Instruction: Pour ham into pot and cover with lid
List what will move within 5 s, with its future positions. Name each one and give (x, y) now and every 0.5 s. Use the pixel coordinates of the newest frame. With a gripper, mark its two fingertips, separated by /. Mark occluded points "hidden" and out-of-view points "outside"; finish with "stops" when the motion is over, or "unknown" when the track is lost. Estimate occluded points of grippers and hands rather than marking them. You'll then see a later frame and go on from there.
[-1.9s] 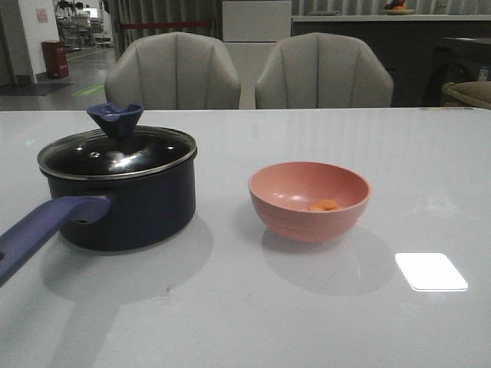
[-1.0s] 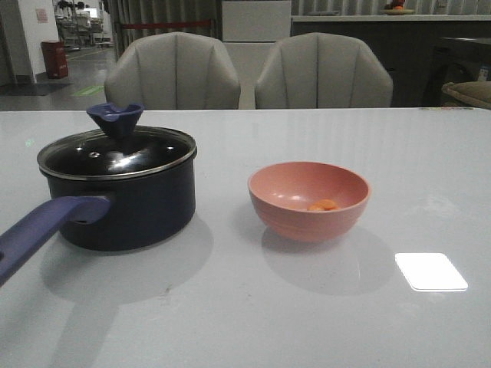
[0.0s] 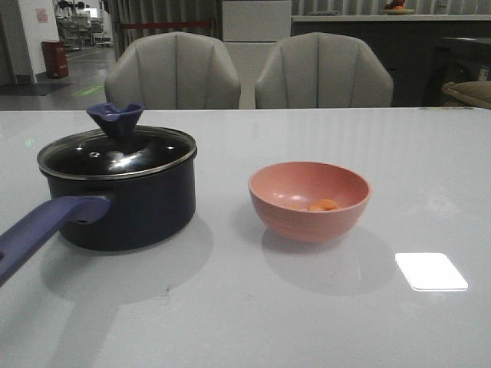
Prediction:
glass lid with blue knob: (117, 147) (117, 147) (117, 147) (117, 147) (115, 139) (112, 130) hidden hidden hidden hidden hidden
robot's left gripper: outside outside outside/(68, 26) (121, 85)/(175, 82) (137, 124)/(187, 123) (143, 105)/(178, 104) outside outside outside outside outside

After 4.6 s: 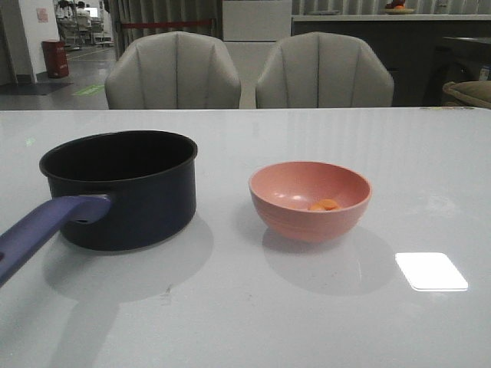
pink bowl: (309, 201) (309, 201) (309, 201) (309, 201) (309, 201) (309, 201) (308, 196) (305, 171) (283, 118) (125, 58) (130, 59)
orange ham slices: (319, 208) (319, 208) (319, 208) (319, 208) (319, 208) (319, 208) (318, 203) (315, 179) (298, 126) (124, 81) (143, 100)
robot's right gripper: outside outside outside outside outside outside (355, 161)/(396, 161) (339, 193)/(356, 193) (311, 113)/(325, 113) (170, 51)/(184, 51) (162, 32)/(175, 24)

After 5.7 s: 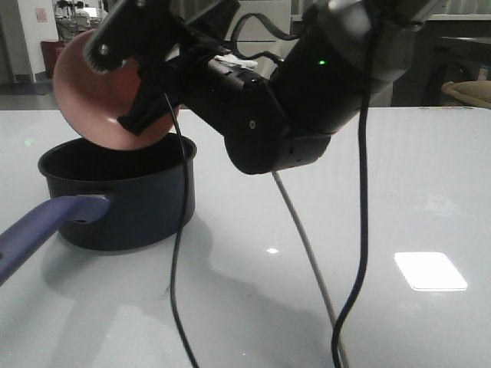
pink bowl: (117, 89) (190, 99) (294, 122) (330, 160) (348, 203) (351, 211) stops
robot's right gripper: (142, 52)/(153, 39) (170, 72)/(185, 72) (310, 99)/(323, 98) (382, 166)/(398, 168) (373, 210)/(402, 213) (390, 95)/(433, 95) (463, 47)/outside outside outside stops

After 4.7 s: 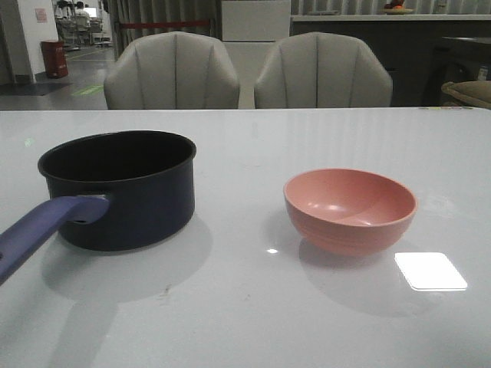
glass lid with blue knob: hidden hidden hidden hidden hidden (2, 110) (72, 119) (116, 132) (114, 144) stops
robot's left gripper: outside outside outside outside outside outside (109, 81)/(141, 78) (145, 116)/(175, 116) (145, 127)/(174, 128) (144, 120)/(181, 122) (139, 31)/(172, 28)

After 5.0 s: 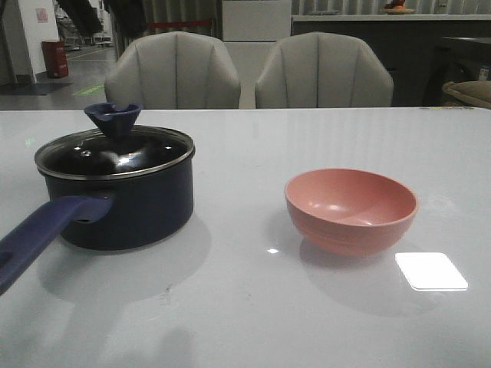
robot's left gripper: (139, 31)/(172, 28) outside outside outside outside outside outside stops

